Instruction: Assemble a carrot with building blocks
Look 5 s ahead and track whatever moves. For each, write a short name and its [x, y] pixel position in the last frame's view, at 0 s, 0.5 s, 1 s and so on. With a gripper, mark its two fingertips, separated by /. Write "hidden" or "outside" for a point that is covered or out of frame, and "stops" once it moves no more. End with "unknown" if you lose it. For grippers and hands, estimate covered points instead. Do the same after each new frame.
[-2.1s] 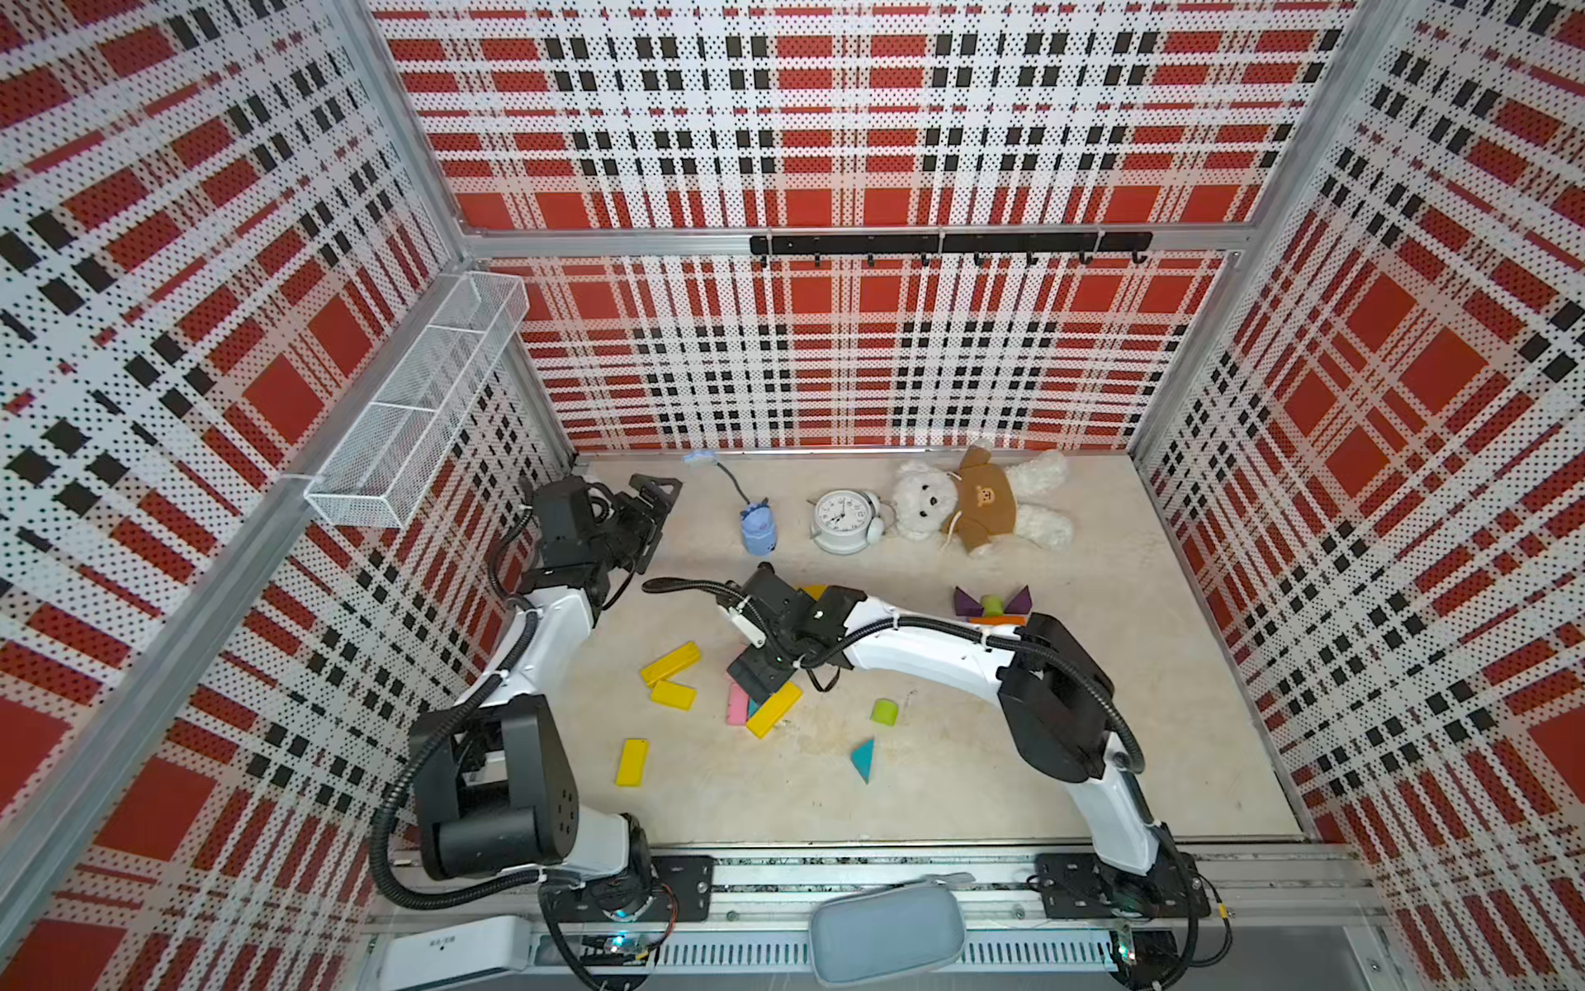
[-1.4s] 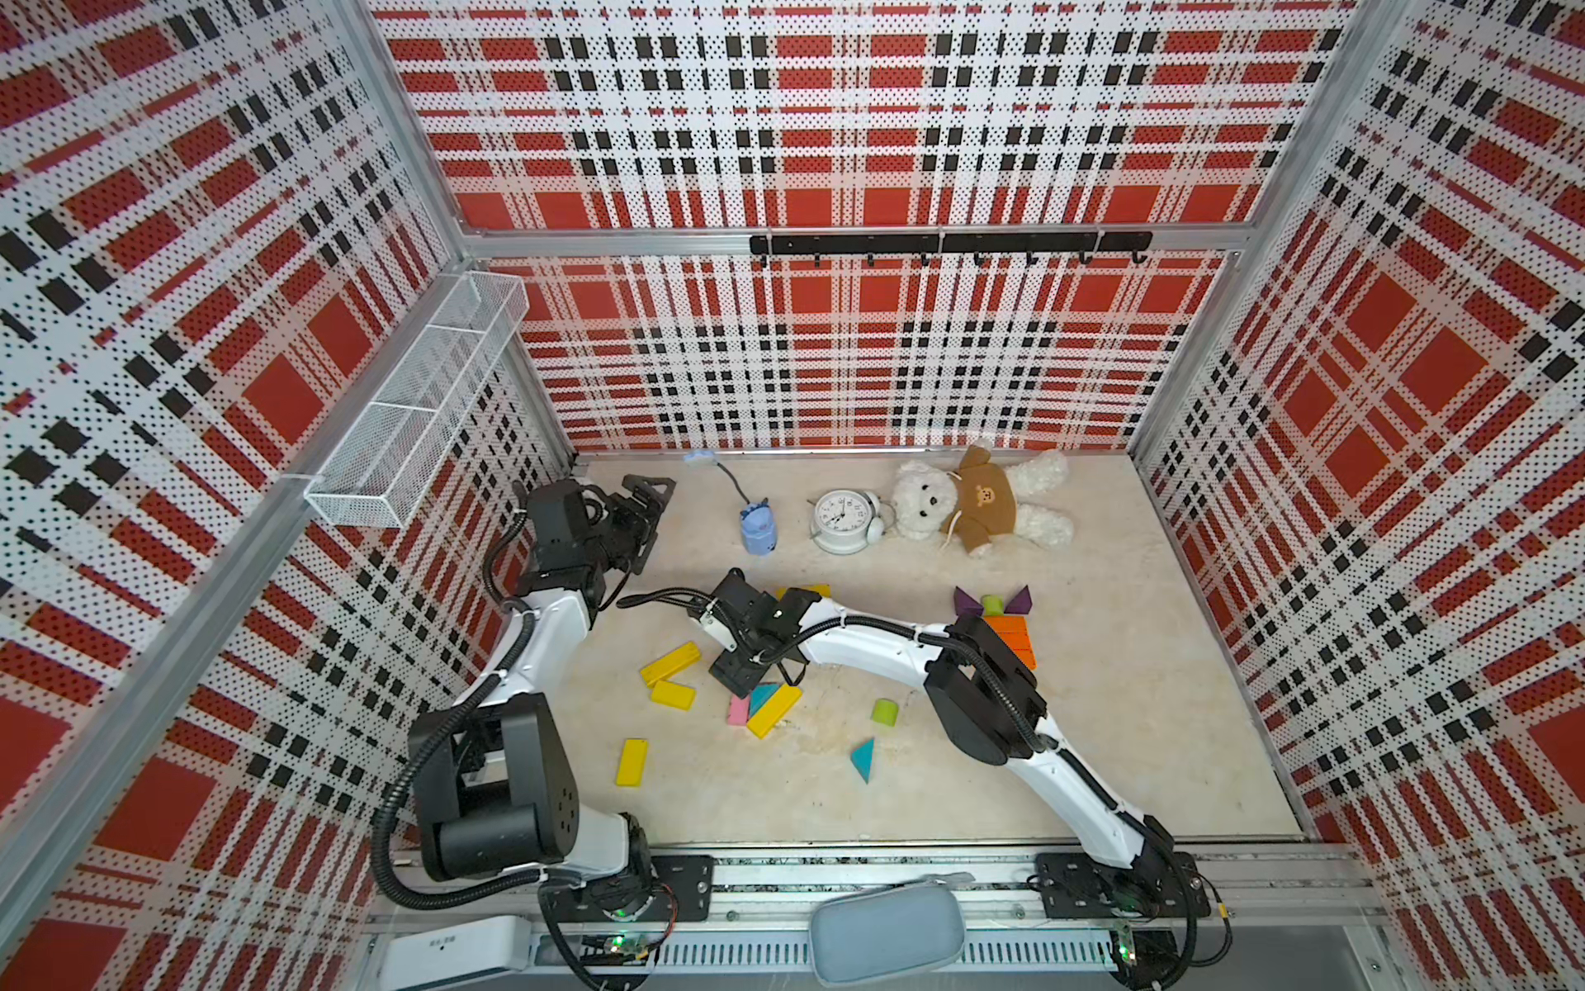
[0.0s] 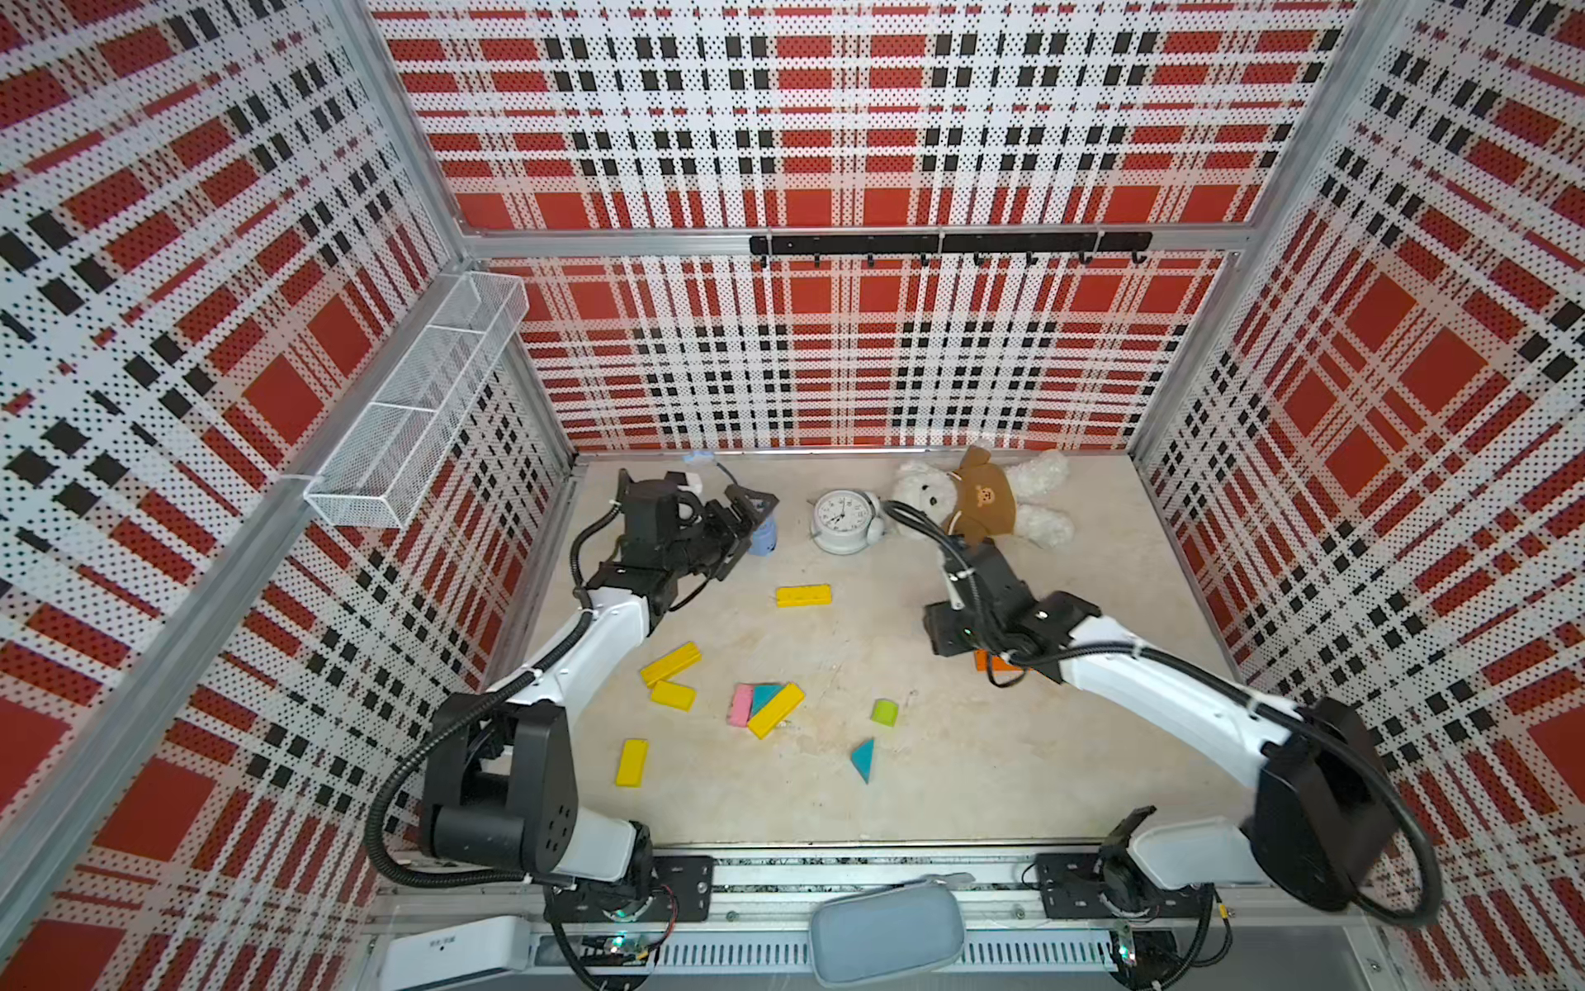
robot's left gripper: [748, 539]/[774, 499] [774, 547]/[802, 509] stops
robot's right gripper: [925, 624]/[961, 615] [991, 679]/[1029, 680] stops

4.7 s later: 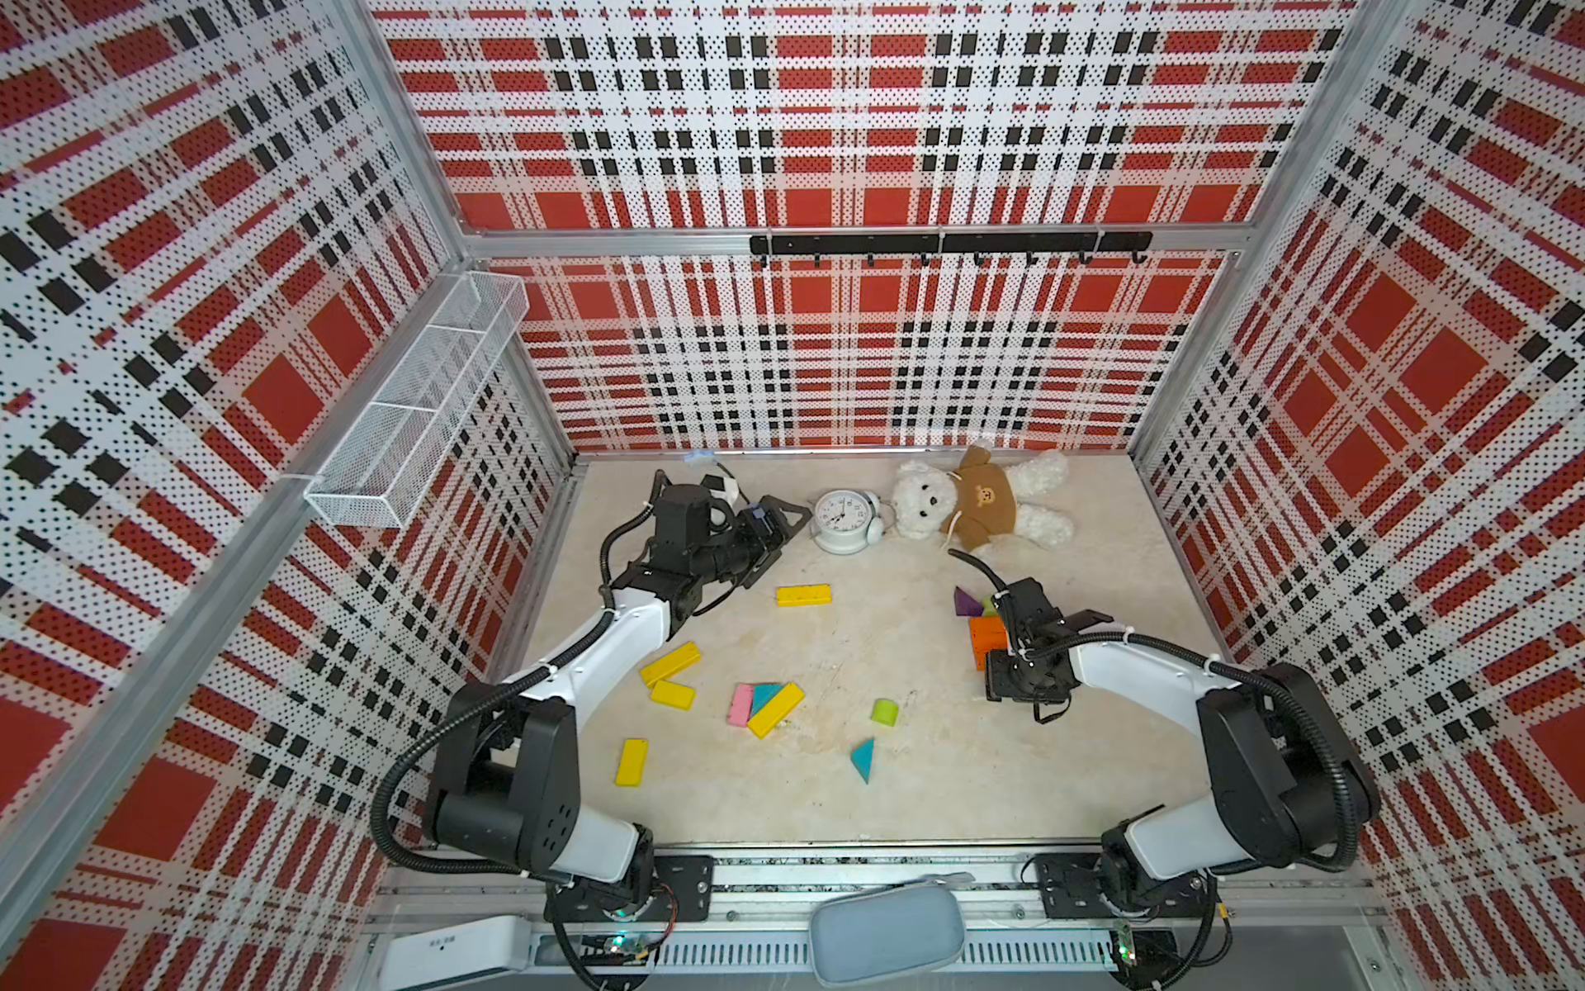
robot's left gripper: [781, 550]/[811, 514] [782, 551]/[812, 515] [730, 541]/[755, 498] [646, 537]/[660, 487] [648, 536]/[660, 486] [649, 535]/[661, 485] [653, 533]/[665, 483] [666, 532]/[679, 483] [738, 539]/[759, 495] [804, 562]/[832, 525] [809, 564]/[838, 528]
robot's right gripper: [990, 688]/[1028, 690] [982, 682]/[1039, 685] [883, 666]/[925, 649] [733, 725]/[763, 675] [728, 729]/[749, 685] [733, 726]/[748, 691] [736, 715]/[754, 682] [762, 678]/[786, 649] [888, 664]/[921, 646] [994, 704]/[1032, 706] [1000, 717]/[1038, 721]

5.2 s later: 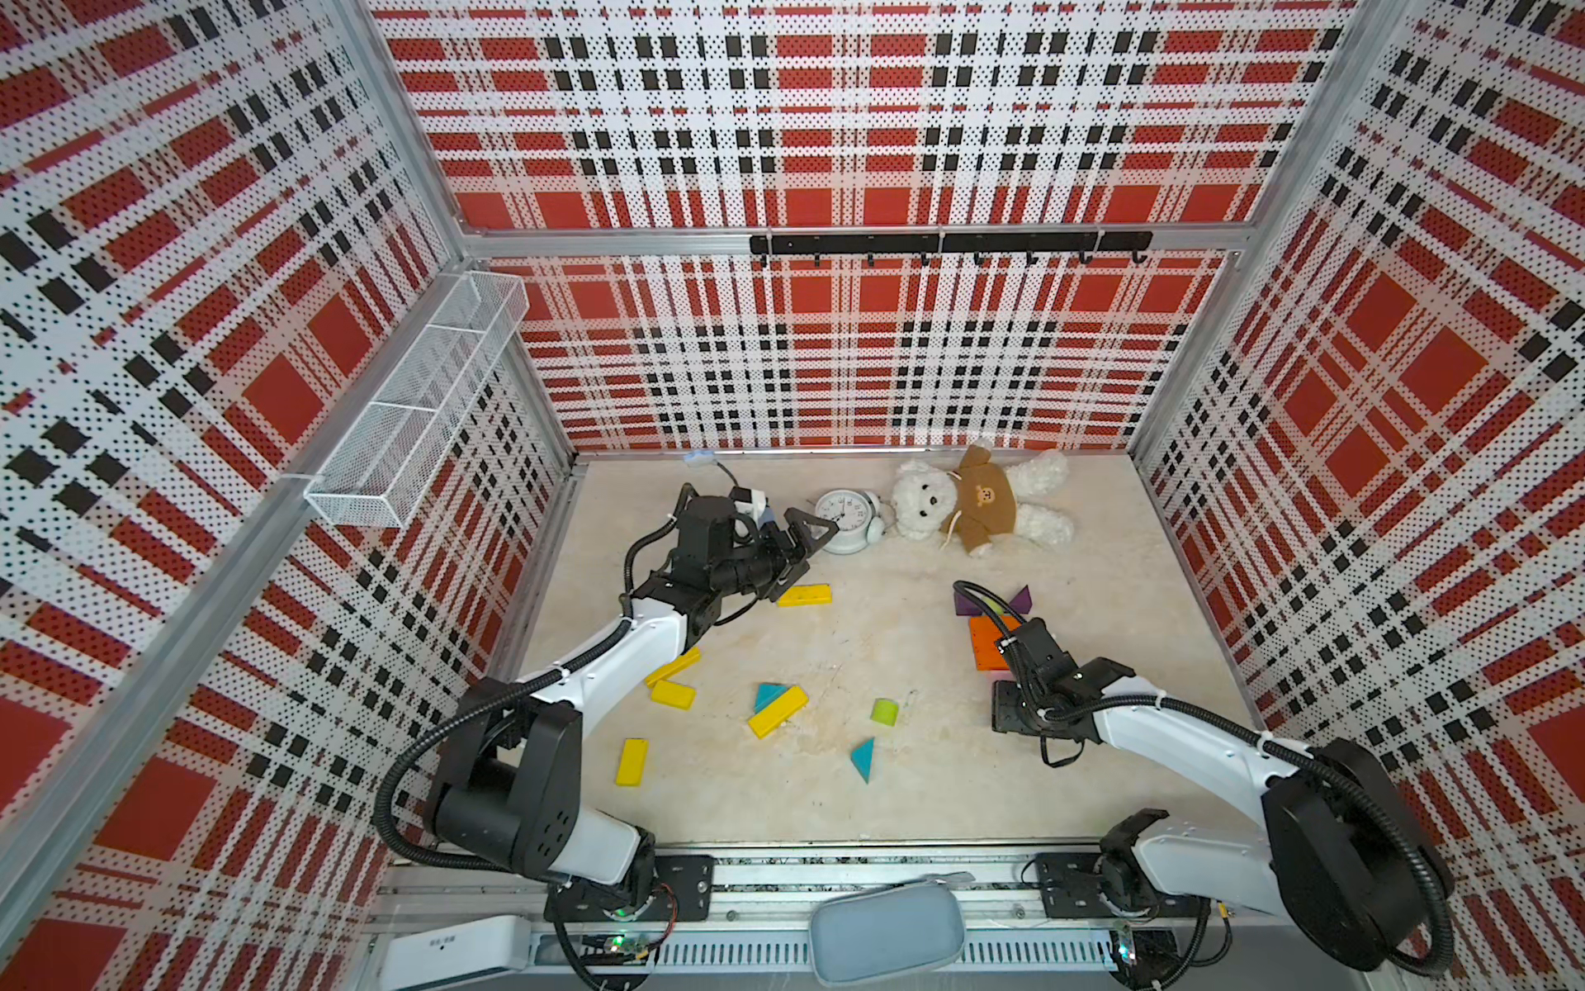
robot's left gripper: [809, 564]/[838, 528] [809, 565]/[838, 529] [812, 566]/[840, 530] [813, 567]/[842, 531] [814, 567]/[843, 532] [815, 568]/[844, 532] [815, 568]/[844, 532] [736, 539]/[757, 496] [717, 538]/[738, 493] stops
robot's right gripper: [997, 712]/[1035, 716] [992, 708]/[1032, 713] [991, 708]/[1038, 714] [1003, 706]/[1050, 714] [1012, 717]/[1058, 726] [1020, 714]/[1067, 725] [1020, 714]/[1068, 724] [911, 695]/[948, 688] [847, 751]/[886, 742] [834, 760]/[860, 753] [834, 763]/[860, 752]

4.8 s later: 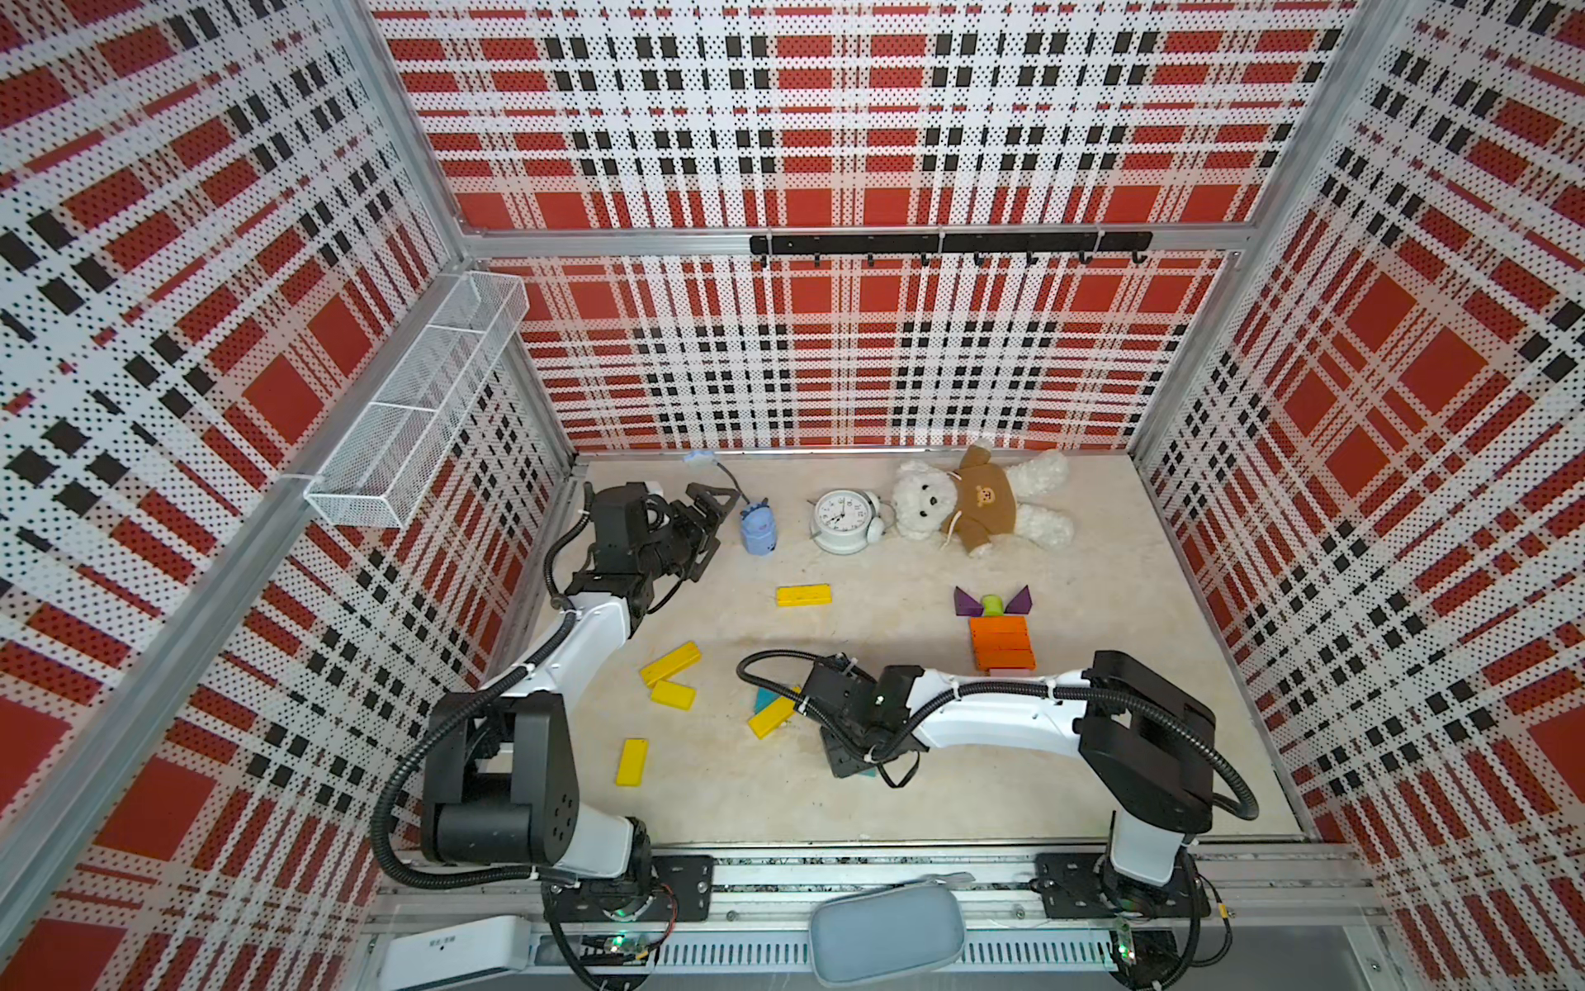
robot's left gripper: [718, 540]/[737, 494] [721, 540]/[741, 495] [724, 542]/[744, 496] [787, 571]/[813, 529] [759, 586]/[784, 539] [758, 575]/[779, 528] [758, 573]/[777, 525] [753, 566]/[770, 519] [780, 561]/[801, 518] [772, 563]/[792, 518] [782, 581]/[805, 536]
robot's right gripper: [837, 758]/[862, 749] [836, 768]/[858, 758] [843, 759]/[857, 750] [857, 638]/[870, 630] [839, 637]/[850, 627] [846, 636]/[857, 624] [841, 638]/[860, 619] [853, 607]/[881, 586] [912, 604]/[937, 592] [889, 724]/[913, 702] [887, 730]/[911, 711]

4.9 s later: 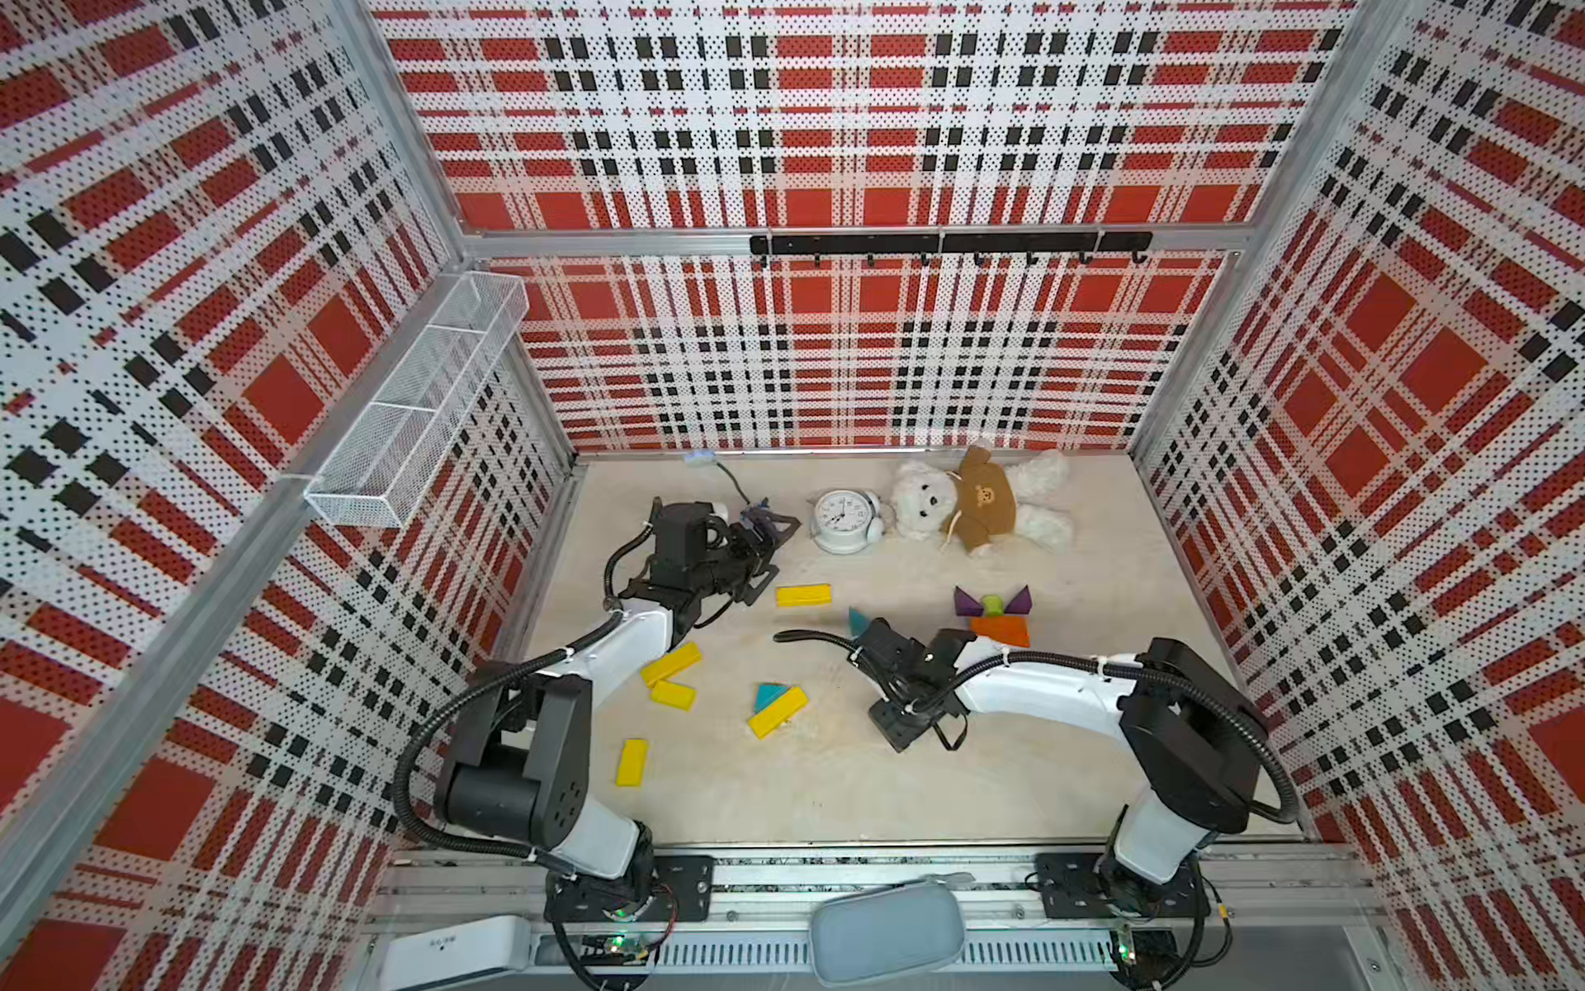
robot's left gripper: [778, 568]/[799, 524] [784, 594]/[807, 548] [781, 588]/[806, 543] [781, 593]/[807, 548] [781, 593]/[807, 548] [781, 592]/[807, 547] [781, 590]/[807, 545] [791, 597]/[817, 552] stops
robot's right gripper: [886, 733]/[911, 713] [897, 719]/[921, 702] [875, 712]/[902, 697] [871, 714]/[894, 704] [873, 716]/[895, 708] [874, 709]/[895, 703] [888, 681]/[909, 676] [890, 634]/[910, 631] [885, 633]/[905, 630] [882, 633]/[905, 631] [895, 609]/[915, 607]

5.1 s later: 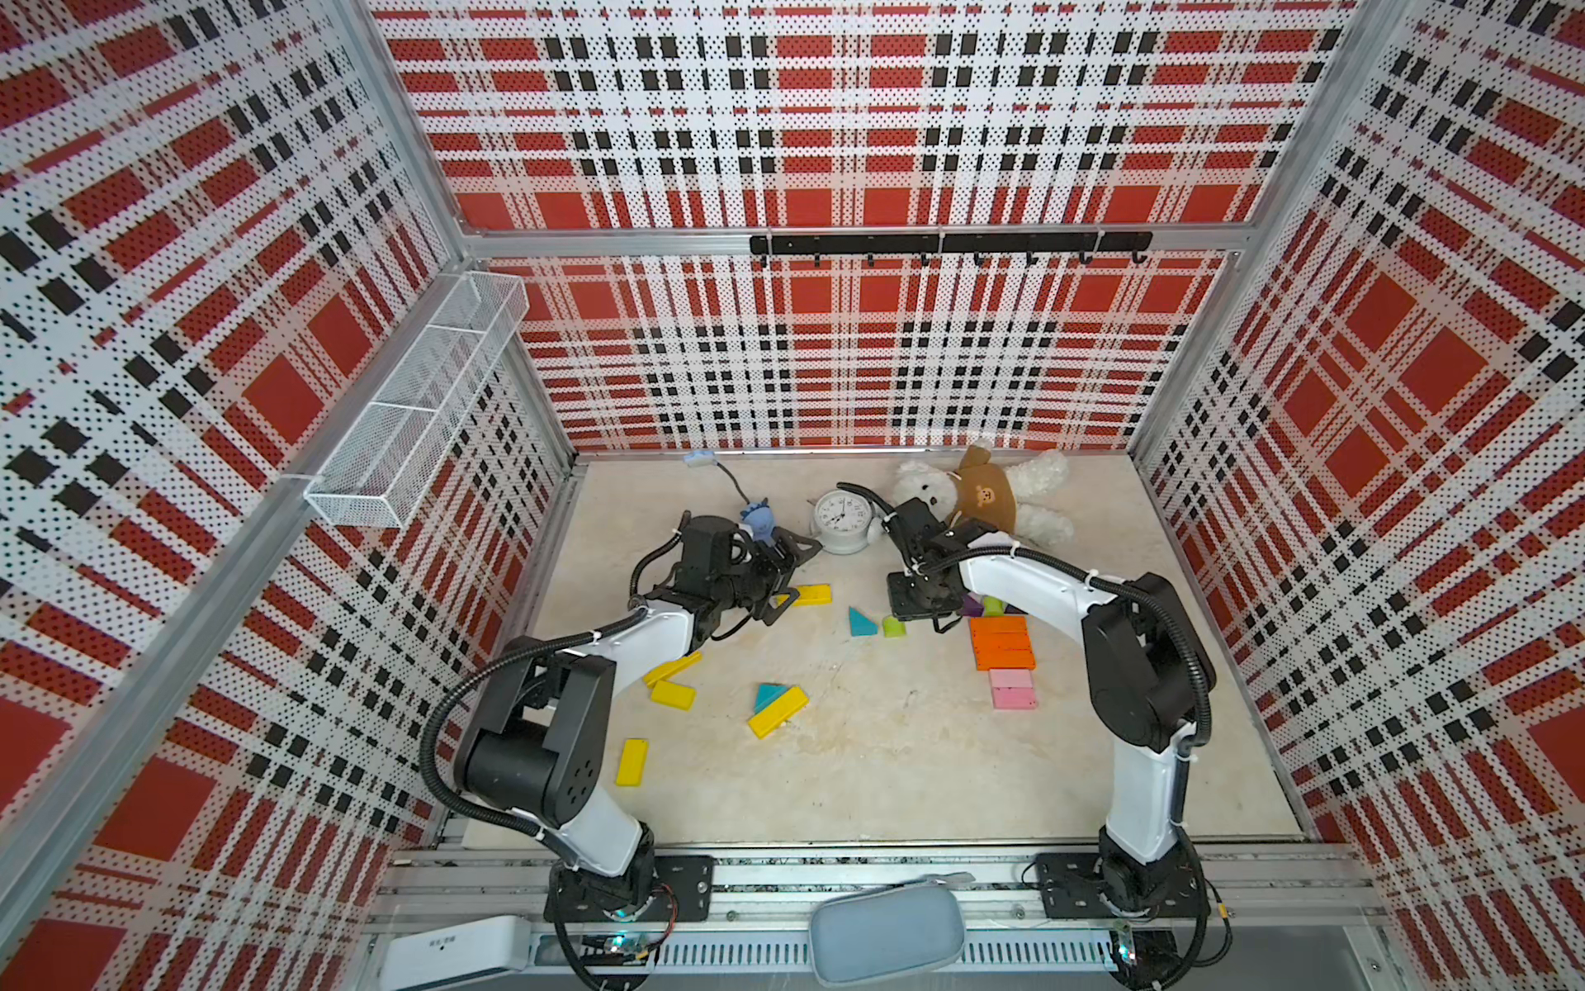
robot's left gripper: [799, 592]/[821, 546] [800, 595]/[821, 548] [800, 593]/[821, 546] [801, 593]/[821, 546] [802, 593]/[821, 546] [802, 593]/[821, 546] [801, 592]/[820, 545] [801, 592]/[820, 544] [800, 591]/[819, 544] [765, 579]/[780, 530] [642, 601]/[657, 545]
robot's right gripper: [899, 611]/[920, 610] [908, 623]/[928, 621] [904, 628]/[923, 627] [900, 628]/[920, 626] [896, 625]/[918, 623] [902, 635]/[926, 633] [892, 641]/[918, 638] [888, 642]/[913, 639] [885, 640]/[910, 637] [860, 631]/[887, 625] [771, 686]/[804, 665]

